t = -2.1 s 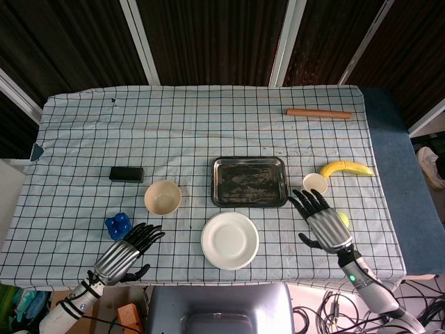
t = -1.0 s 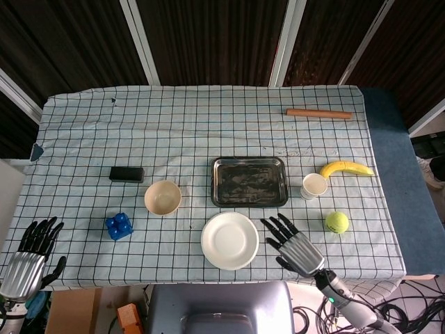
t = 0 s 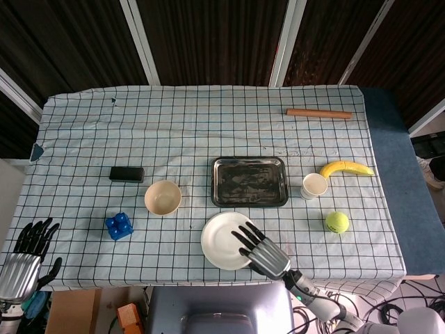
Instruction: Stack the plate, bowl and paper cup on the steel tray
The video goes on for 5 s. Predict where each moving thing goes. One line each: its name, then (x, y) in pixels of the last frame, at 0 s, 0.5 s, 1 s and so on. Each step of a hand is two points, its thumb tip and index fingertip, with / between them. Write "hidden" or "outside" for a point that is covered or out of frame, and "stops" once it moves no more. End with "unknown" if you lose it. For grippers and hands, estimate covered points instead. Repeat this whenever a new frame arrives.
white paper plate: (230, 241) (228, 238) (229, 233) (235, 223) (244, 190) (256, 166) (246, 170) (246, 183) (250, 184) (254, 184) (255, 185)
right robot hand: (250, 264)/(240, 250) (246, 262)/(236, 248) (246, 255)/(238, 242) (249, 238)/(245, 227) (259, 210)/(257, 198) (264, 180)/(262, 168) (252, 188)/(247, 175) (254, 201)/(247, 189) (259, 200)/(249, 180) (271, 194)/(257, 164) (280, 184)/(269, 154)

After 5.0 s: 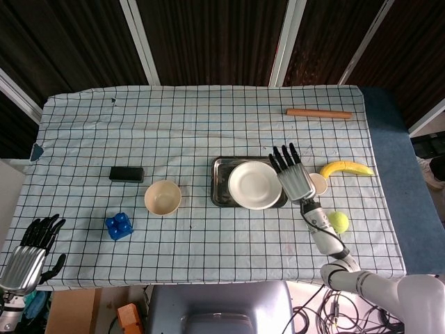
beige bowl: (163, 198) (163, 198) (163, 198) (163, 198) (171, 197) (190, 201) (221, 227) (232, 236) stops
left robot hand: (64, 255)/(65, 220) (94, 251)/(103, 224) (144, 237)/(155, 210) (158, 224)/(165, 206) (165, 217)/(169, 207) (178, 218)/(181, 211) (207, 243)/(211, 235) (209, 247)/(219, 229) (173, 235)/(181, 204) (86, 229)/(81, 196) (75, 232)/(68, 200)
right robot hand: (280, 184)/(269, 154) (325, 214)/(318, 174) (372, 243)/(375, 199) (387, 251)/(393, 206) (394, 253)/(402, 207) (401, 251)/(413, 206) (411, 247)/(429, 201) (410, 244)/(427, 198) (378, 237)/(383, 191) (287, 241)/(271, 216) (250, 252)/(235, 236)

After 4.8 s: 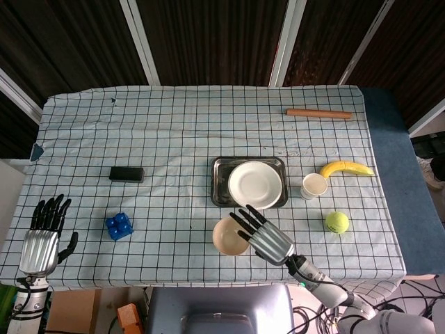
beige bowl: (232, 236) (229, 232) (237, 205) (259, 173) (260, 175) (262, 180) stops
white paper cup: (314, 186) (314, 186) (314, 186) (314, 186) (314, 186) (314, 186) (314, 186) (314, 186) (314, 186) (315, 181) (287, 165)
left robot hand: (76, 232)/(70, 200) (73, 232)/(65, 200) (70, 233)/(61, 200) (68, 232)/(60, 199) (70, 232)/(61, 199) (71, 235)/(62, 201) (74, 236)/(67, 202) (78, 235)/(72, 202) (75, 234)/(68, 201) (72, 233)/(64, 200) (67, 234)/(58, 201)
right robot hand: (256, 253)/(238, 232) (241, 250)/(230, 241) (250, 225)/(242, 215) (266, 191)/(261, 180) (265, 192)/(260, 181) (269, 197)/(261, 180) (313, 204)/(306, 184) (327, 202)/(320, 182) (321, 198)/(316, 183) (319, 191)/(315, 179) (291, 177)/(288, 164)

